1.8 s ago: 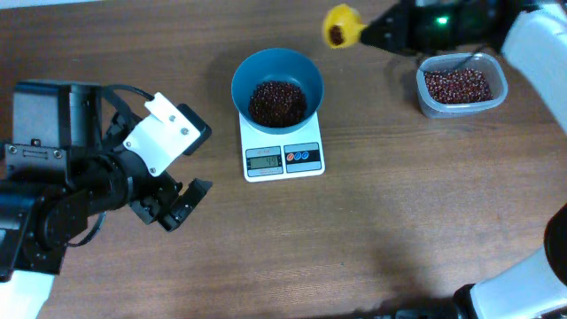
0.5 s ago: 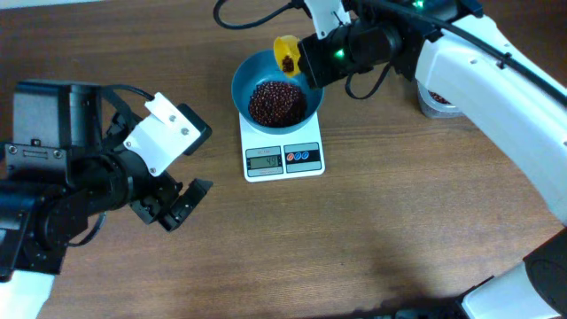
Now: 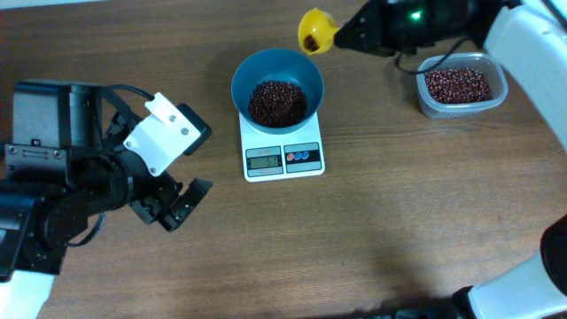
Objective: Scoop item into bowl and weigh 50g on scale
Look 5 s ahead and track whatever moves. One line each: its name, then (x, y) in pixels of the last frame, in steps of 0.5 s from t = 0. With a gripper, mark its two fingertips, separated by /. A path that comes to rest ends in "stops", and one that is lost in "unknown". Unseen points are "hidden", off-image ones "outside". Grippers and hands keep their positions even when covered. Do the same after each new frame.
yellow measuring scoop: (331, 34) (475, 49) (407, 54) (339, 59) (295, 67) (288, 81) (292, 85) (342, 55) (391, 25) (427, 29) (460, 40)
robot's right gripper: (340, 38)/(340, 38) (483, 54)/(483, 54) (489, 55)/(489, 55) (315, 43)/(316, 42) (292, 75)/(293, 75) (294, 87)/(295, 86) (287, 101)/(287, 100) (286, 89)/(287, 89) (375, 25)/(375, 25) (493, 66)/(494, 66) (487, 61)/(488, 61)

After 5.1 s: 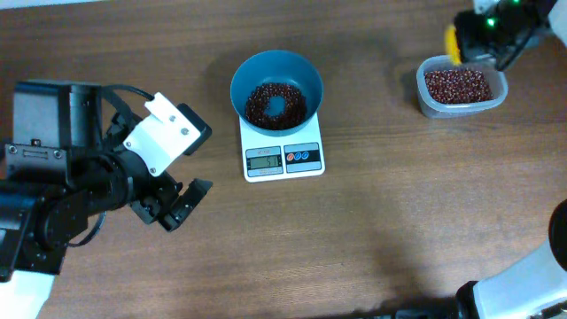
yellow measuring scoop: (466, 43) (295, 66) (289, 92) (291, 85) (293, 80) (294, 77) (296, 65) (295, 65) (295, 65) (292, 65) (289, 66)
robot's right gripper: (449, 44)/(450, 44) (294, 74)/(295, 74) (290, 98)/(291, 98) (278, 115)/(279, 115) (296, 82)/(296, 82) (293, 83)/(294, 83) (296, 69)/(297, 69) (293, 71)/(293, 71) (296, 70)/(296, 70) (292, 71)/(293, 71) (287, 74)/(287, 74)

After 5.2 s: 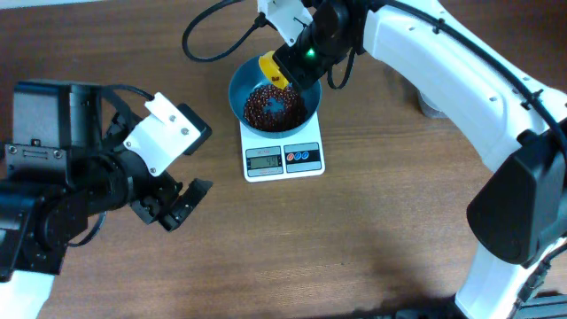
yellow measuring scoop: (287, 66) (286, 66) (287, 66) (292, 61) (287, 55) (417, 28) (547, 2) (494, 99) (442, 141) (427, 162) (423, 167)
robot's right gripper: (287, 73)/(287, 73) (286, 72)/(286, 72) (287, 73)/(287, 73) (296, 67)/(296, 67) (287, 56)/(287, 56) outside (560, 1)/(560, 1) (467, 118)/(468, 118) (430, 148)/(430, 148) (404, 149)/(425, 179) (435, 177)/(454, 226)

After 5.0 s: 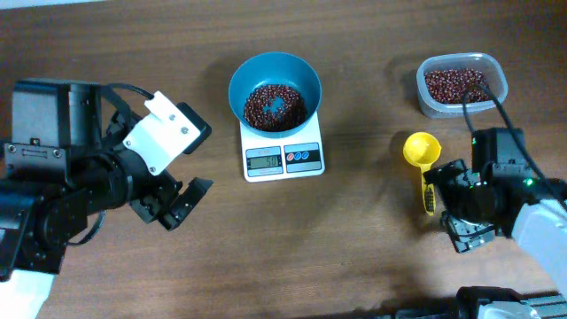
robot's left gripper: (164, 135)/(210, 183) (164, 135)/(210, 183) (164, 135)/(210, 183) (164, 135)/(210, 183) (164, 135)/(210, 183) (163, 154)/(208, 200) (70, 191)/(149, 204) (60, 189)/(143, 194) (97, 175)/(163, 175) stops
robot's right gripper: (432, 183)/(451, 231) (436, 27)/(458, 75) (412, 130)/(472, 110) (390, 164)/(445, 140) stops

